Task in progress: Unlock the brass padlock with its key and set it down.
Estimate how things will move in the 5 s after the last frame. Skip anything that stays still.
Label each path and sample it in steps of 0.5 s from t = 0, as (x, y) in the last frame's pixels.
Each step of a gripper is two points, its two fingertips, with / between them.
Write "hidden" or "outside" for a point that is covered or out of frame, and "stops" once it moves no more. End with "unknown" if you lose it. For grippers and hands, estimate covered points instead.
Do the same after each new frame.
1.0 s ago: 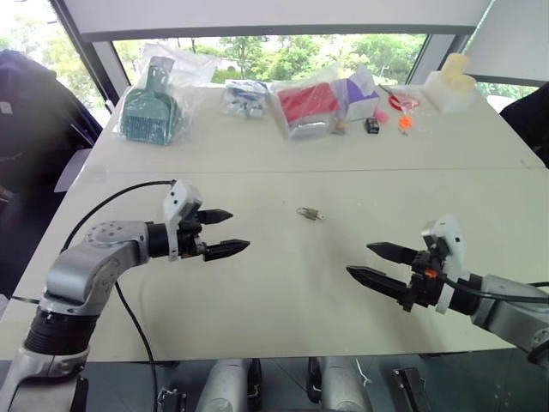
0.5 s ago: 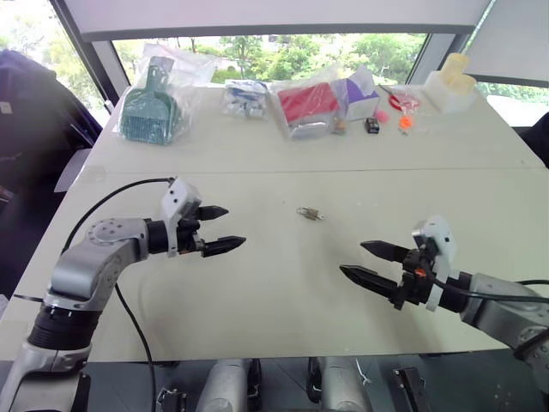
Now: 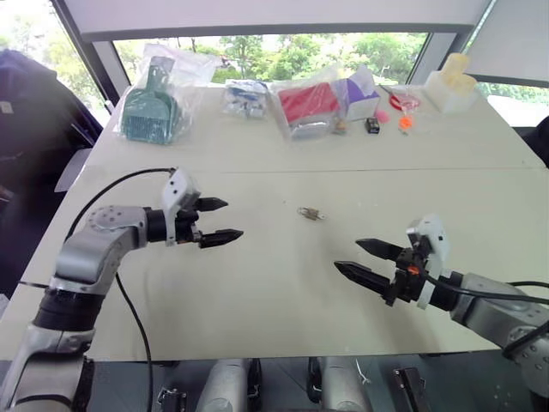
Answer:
brass padlock: (308, 213) (314, 214) (312, 214) (314, 216) (314, 218) (318, 211) (330, 193) (339, 178) (341, 177) (341, 173) (343, 179)
small silver key: (320, 217) (326, 218) (324, 217) (327, 218) (327, 219) (331, 213) (345, 192) (355, 175) (356, 175) (359, 171) (363, 178)
left gripper: (228, 203)/(244, 232) (285, 183)/(288, 215) (319, 204)/(326, 235) (317, 208)/(325, 241) (319, 211)/(325, 233) (325, 207)/(328, 219) (337, 186)/(339, 201) (347, 170)/(348, 187) (350, 168)/(351, 185) (352, 162)/(353, 179) (356, 170)/(354, 187)
right gripper: (355, 241)/(334, 263) (357, 250)/(329, 264) (382, 284)/(345, 289) (386, 274)/(346, 277) (382, 263)/(343, 266) (378, 244)/(347, 243) (368, 208)/(354, 200) (360, 179)/(360, 166) (354, 174)/(355, 163) (359, 170)/(359, 157) (365, 176)/(364, 163)

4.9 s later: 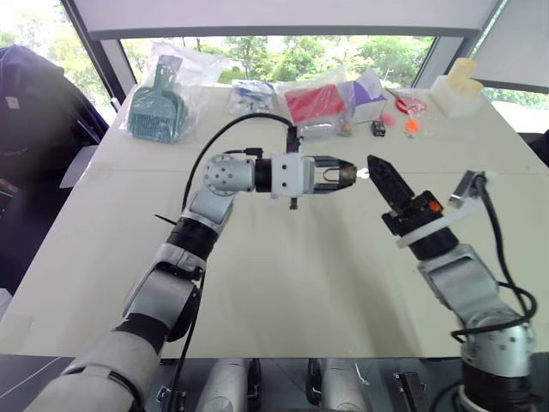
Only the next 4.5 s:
brass padlock: (342, 175) (346, 190) (351, 191) (352, 190) (350, 187) (348, 186) (343, 187) (340, 190) (337, 198) (330, 213)
small silver key: (363, 173) (366, 193) (371, 195) (372, 193) (369, 191) (368, 190) (363, 190) (359, 194) (355, 203) (346, 217)
left gripper: (354, 166)/(353, 183) (360, 182)/(356, 200) (362, 181)/(356, 206) (359, 169)/(349, 215) (346, 150)/(346, 194) (339, 142)/(344, 185) (335, 151)/(338, 194) (327, 152)/(331, 194) (310, 149)/(319, 186) (281, 162)/(295, 194)
right gripper: (370, 170)/(369, 156) (351, 194)/(350, 186) (349, 197)/(349, 191) (351, 196)/(350, 190) (348, 193)/(347, 187) (347, 192)/(346, 186) (342, 193)/(341, 187) (339, 196)/(338, 190) (336, 205)/(334, 199) (329, 219)/(327, 214)

